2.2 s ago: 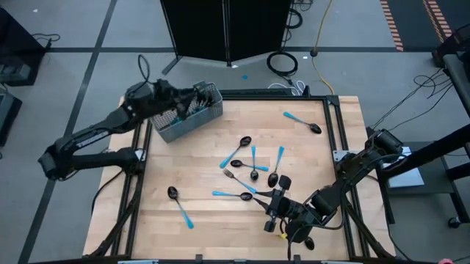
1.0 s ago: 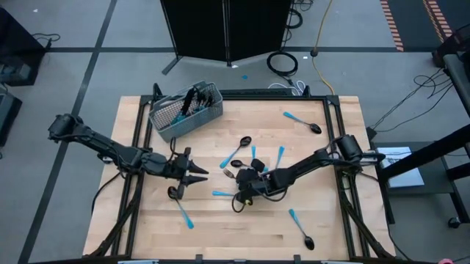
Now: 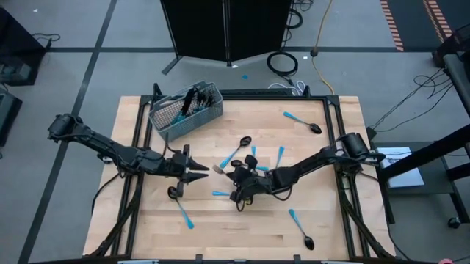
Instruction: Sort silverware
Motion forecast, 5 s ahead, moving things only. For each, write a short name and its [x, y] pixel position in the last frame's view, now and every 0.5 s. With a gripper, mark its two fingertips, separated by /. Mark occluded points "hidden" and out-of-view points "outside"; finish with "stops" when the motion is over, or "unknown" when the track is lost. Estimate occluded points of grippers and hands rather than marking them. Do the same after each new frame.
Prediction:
fork with blue handle: [231, 177] [232, 171] [232, 168] [232, 167] [229, 161] hidden hidden hidden hidden [201, 102] [201, 102]
robot's left gripper: [209, 170]/[209, 175] [211, 155]/[212, 159] [221, 156]/[223, 160] [233, 157]/[236, 162] [235, 156]/[235, 156] [213, 117]/[213, 117] [202, 88]/[202, 88] [206, 93]/[206, 93] [199, 91]/[206, 97] [194, 106]/[199, 114] [210, 158]/[210, 168]
robot's right gripper: [227, 175]/[227, 175] [229, 167]/[229, 167] [229, 163]/[229, 163] [231, 161]/[231, 161] [230, 162]/[232, 160] [245, 176]/[250, 166] [249, 168]/[254, 159] [250, 164]/[255, 156] [250, 164]/[255, 156] [250, 166]/[256, 157] [250, 170]/[254, 161]

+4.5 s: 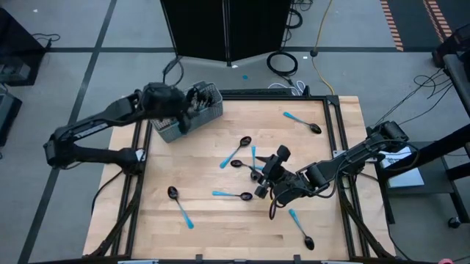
small spoon with blue handle: [249, 166] [249, 166] [249, 166] [248, 166] [245, 166] [239, 166] hidden hidden hidden hidden hidden
small spoon with blue handle: [254, 164] [254, 164] [254, 164] [254, 164] [252, 165] [252, 168] [255, 171] [259, 175] stops
robot's left gripper: [194, 106]/[199, 114] [210, 158]/[210, 168] [241, 164]/[240, 174] [247, 161]/[246, 170] [242, 164]/[242, 168] [230, 168]/[230, 168] [213, 141]/[213, 141] [200, 82]/[200, 82] [200, 75]/[200, 75] [202, 82]/[202, 82] [208, 86]/[206, 87]
robot's right gripper: [250, 166]/[256, 157] [250, 170]/[254, 161] [264, 175]/[268, 166] [269, 177]/[273, 168] [268, 173]/[273, 164] [268, 174]/[272, 165] [268, 178]/[272, 169] [270, 176]/[274, 167] [272, 170]/[277, 161] [277, 167]/[282, 158] [277, 167]/[283, 159]

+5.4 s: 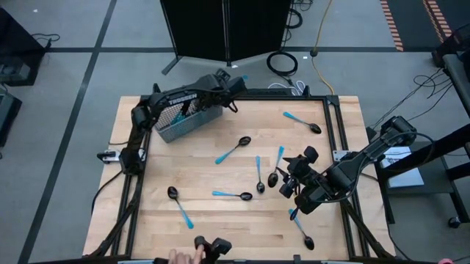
spoon with blue handle: [233, 195] [233, 195] [233, 195] [233, 195] [233, 195] [233, 195] [233, 195] [234, 196] [229, 174] [221, 136] [212, 98]
robot's left gripper: [210, 83]/[206, 88] [208, 88]/[205, 94] [211, 104]/[210, 111] [218, 157]/[217, 165] [213, 200]/[210, 206] [231, 192]/[229, 199] [235, 192]/[233, 199] [235, 194]/[234, 197] [235, 191]/[235, 191] [215, 133]/[215, 133] [204, 89]/[204, 89]
robot's right gripper: [277, 166]/[283, 158] [278, 166]/[283, 158] [274, 170]/[280, 162] [269, 184]/[274, 175] [270, 190]/[274, 181] [270, 187]/[274, 178] [270, 187]/[274, 178] [269, 185]/[274, 176] [271, 185]/[276, 177] [272, 185]/[277, 177] [270, 165]/[276, 156]

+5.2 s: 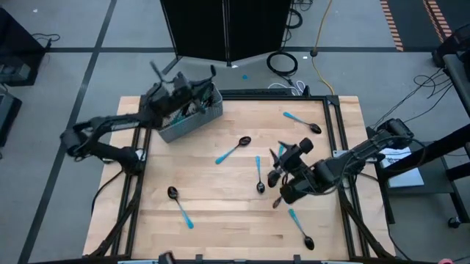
spoon with blue handle: [209, 83] [212, 82] [215, 80] [213, 82] [212, 84] [208, 93] [207, 96] stops
robot's left gripper: [211, 80]/[211, 80] [220, 69]/[220, 69] [222, 74]/[222, 74] [218, 81]/[218, 81] [217, 81]/[218, 82] [217, 79]/[219, 82] [220, 97]/[222, 101] [236, 148]/[236, 152] [253, 164]/[252, 168] [254, 162]/[252, 166] [226, 141]/[226, 146]
robot's right gripper: [271, 149]/[278, 142] [275, 128]/[283, 122] [272, 132]/[279, 126] [271, 134]/[278, 128] [272, 134]/[278, 128] [272, 134]/[278, 128] [271, 134]/[278, 128] [271, 142]/[277, 135] [283, 146]/[289, 139] [296, 141]/[303, 136] [301, 125]/[306, 118]

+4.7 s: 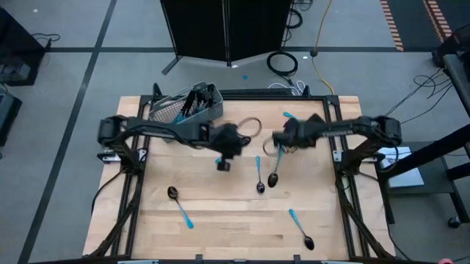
large spoon with blue handle: [303, 122] [303, 122] [303, 122] [293, 129] [271, 142] [253, 152] [250, 155] [248, 158] stops
robot's left gripper: [241, 151]/[240, 155] [224, 140]/[224, 144] [227, 143]/[226, 148] [226, 143]/[226, 147] [229, 151]/[228, 155] [247, 155]/[246, 157] stops
robot's right gripper: [302, 132]/[308, 127] [306, 121]/[310, 115] [305, 126]/[309, 120] [308, 125]/[308, 125] [275, 140]/[275, 140] [256, 160]/[256, 160] [251, 165]/[251, 165] stops

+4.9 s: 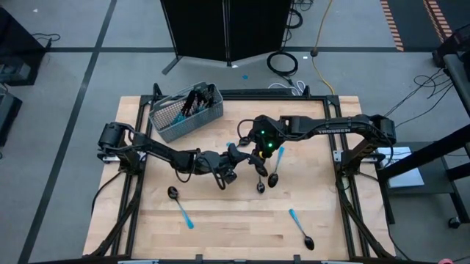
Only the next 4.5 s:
large spoon with blue handle: [248, 159] [246, 159] [235, 136] [216, 97] [213, 81] stops
robot's left gripper: [249, 156]/[249, 156] [248, 155]/[248, 155] [242, 140]/[242, 140] [220, 93]/[220, 93] [216, 76]/[216, 76] [214, 70]/[214, 70] [219, 75]/[219, 75] [221, 77]/[221, 77] [221, 80]/[221, 80] [222, 81]/[222, 81]
robot's right gripper: [249, 164]/[249, 164] [251, 160]/[253, 156] [272, 143]/[276, 137] stops

